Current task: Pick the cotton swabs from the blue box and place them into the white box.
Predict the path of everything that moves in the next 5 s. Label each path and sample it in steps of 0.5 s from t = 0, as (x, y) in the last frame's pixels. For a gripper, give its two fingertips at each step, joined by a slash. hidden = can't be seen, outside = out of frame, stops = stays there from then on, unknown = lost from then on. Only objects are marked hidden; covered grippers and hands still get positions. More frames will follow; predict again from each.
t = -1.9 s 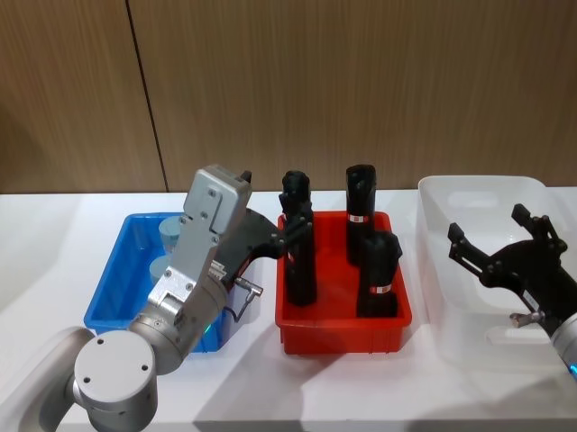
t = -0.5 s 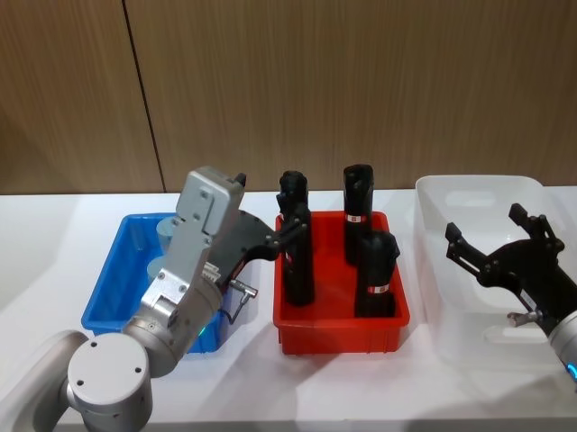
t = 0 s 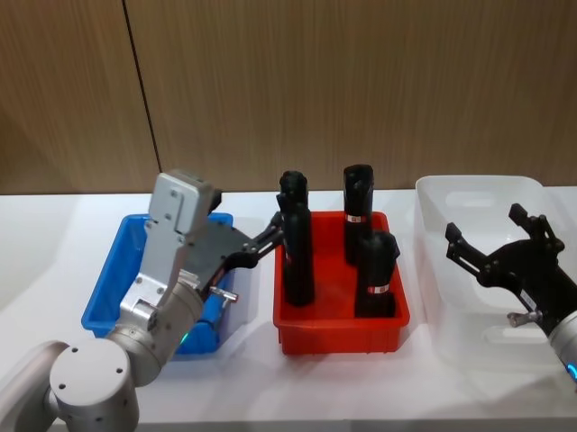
cotton swab jar with blue lid: hidden hidden hidden (168, 286) (168, 286) (168, 286) (168, 286) (168, 286) (168, 286) (167, 283) (168, 264)
robot's left gripper: (219, 195)/(277, 217) (175, 219)/(233, 230) (125, 252)/(183, 255) (104, 272)/(160, 271) (126, 267)/(179, 268) (139, 260)/(191, 262) (136, 266)/(187, 268) (144, 271)/(194, 273) (149, 269)/(196, 273) (150, 267)/(184, 270) (150, 245)/(184, 250)

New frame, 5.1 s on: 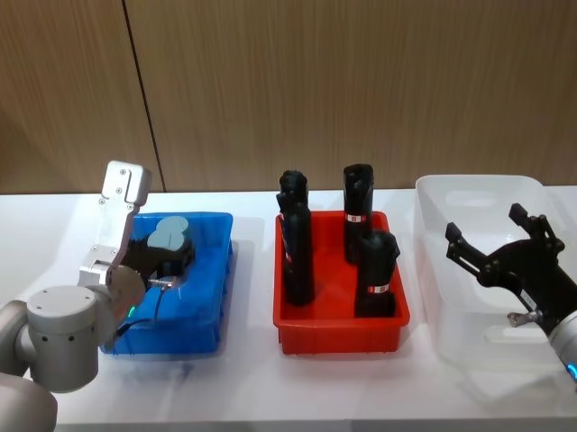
cotton swab jar with blue lid: (169, 259) (196, 230) (238, 233) (281, 235) (322, 252) (348, 275) (355, 285) (357, 288) stops
robot's left gripper: (153, 239)/(187, 245) (182, 210)/(216, 221) (224, 204)/(256, 221) (270, 209)/(298, 229) (318, 224)/(342, 249) (347, 247)/(367, 277) (352, 255)/(370, 286) stops
robot's right gripper: (453, 230)/(514, 211) (453, 230)/(514, 211) (453, 230)/(514, 211) (453, 230)/(514, 211) (453, 230)/(514, 211) (453, 230)/(514, 211) (452, 230)/(513, 211) (443, 233)/(502, 209) (431, 253)/(481, 219) (429, 291)/(467, 248) (415, 306)/(446, 261)

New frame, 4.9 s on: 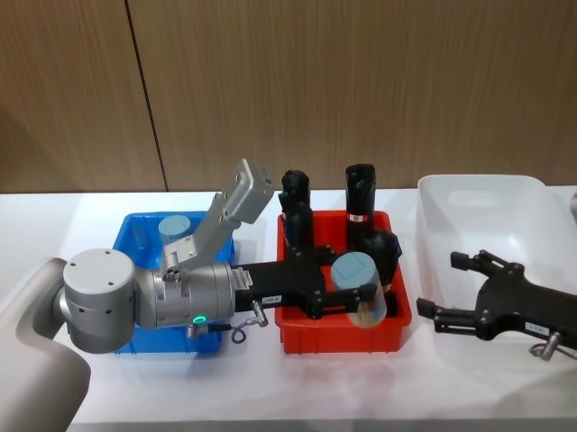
cotton swab jar with blue lid: (358, 289) (357, 289) (357, 289) (357, 289) (357, 289) (357, 289) (357, 289) (354, 291) (370, 283) (386, 275) (413, 257)
robot's right gripper: (419, 305)/(451, 260) (388, 315)/(416, 269) (372, 327)/(399, 281) (367, 319)/(396, 275) (359, 325)/(388, 281) (354, 320)/(384, 277) (346, 318)/(376, 276) (345, 315)/(364, 287) (344, 316)/(362, 288) (360, 306)/(380, 278) (400, 278)/(422, 253)

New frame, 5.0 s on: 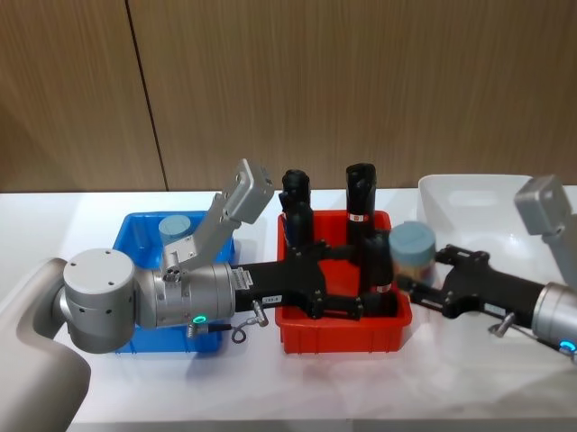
cotton swab jar with blue lid: (413, 257) (450, 228) (479, 210) (486, 259) (480, 310) stops
robot's left gripper: (348, 251)/(375, 297) (348, 251)/(375, 297) (348, 251)/(375, 297) (348, 251)/(375, 297) (348, 251)/(375, 297) (347, 250)/(374, 296) (334, 236)/(368, 280) (317, 220)/(357, 261) (297, 204)/(343, 242) (272, 189)/(324, 223) (249, 178)/(306, 207)
robot's right gripper: (400, 278)/(422, 253) (438, 243)/(463, 220) (469, 229)/(495, 208) (478, 235)/(509, 213) (475, 241)/(514, 212) (472, 241)/(512, 211) (454, 241)/(500, 212) (446, 236)/(499, 211) (452, 230)/(512, 211) stops

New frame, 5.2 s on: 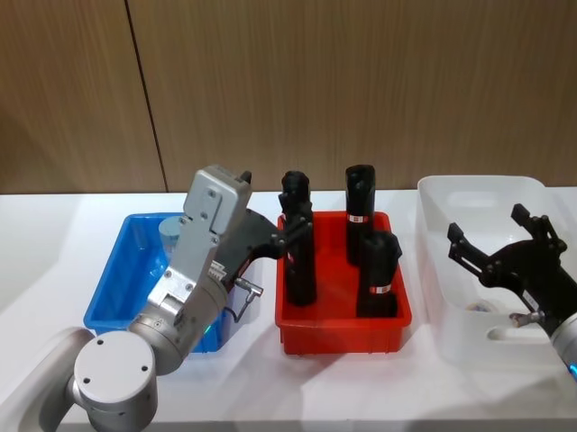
robot's right gripper: (453, 230)/(514, 211) (453, 230)/(514, 211) (451, 229)/(512, 211) (430, 235)/(488, 214) (402, 247)/(453, 225) (378, 259)/(425, 237) (361, 268)/(405, 246) (364, 258)/(409, 238) (360, 258)/(404, 238) (357, 259)/(395, 242) (365, 249)/(386, 240)

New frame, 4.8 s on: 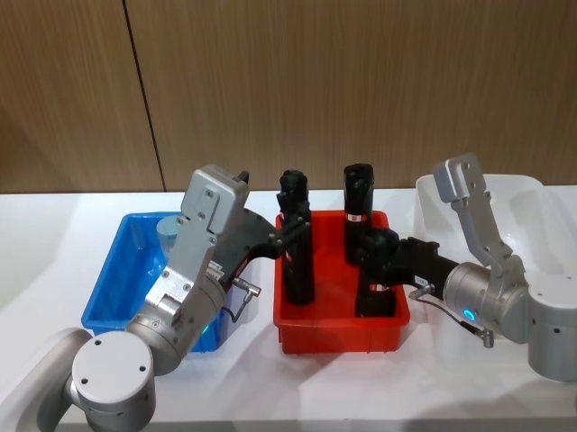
black garbage bag roll: (378, 273) (379, 264) (392, 226) (419, 178) (462, 155) (480, 172) (487, 218) (494, 263) (498, 291) stops
robot's right gripper: (362, 254)/(388, 243) (369, 236)/(388, 228) (386, 196)/(403, 189) (415, 149)/(434, 143) (459, 125)/(479, 119) (480, 146)/(500, 140) (473, 165)/(513, 153) (469, 170)/(522, 155) (466, 182)/(520, 166) (459, 203)/(516, 185) (454, 223)/(513, 204)

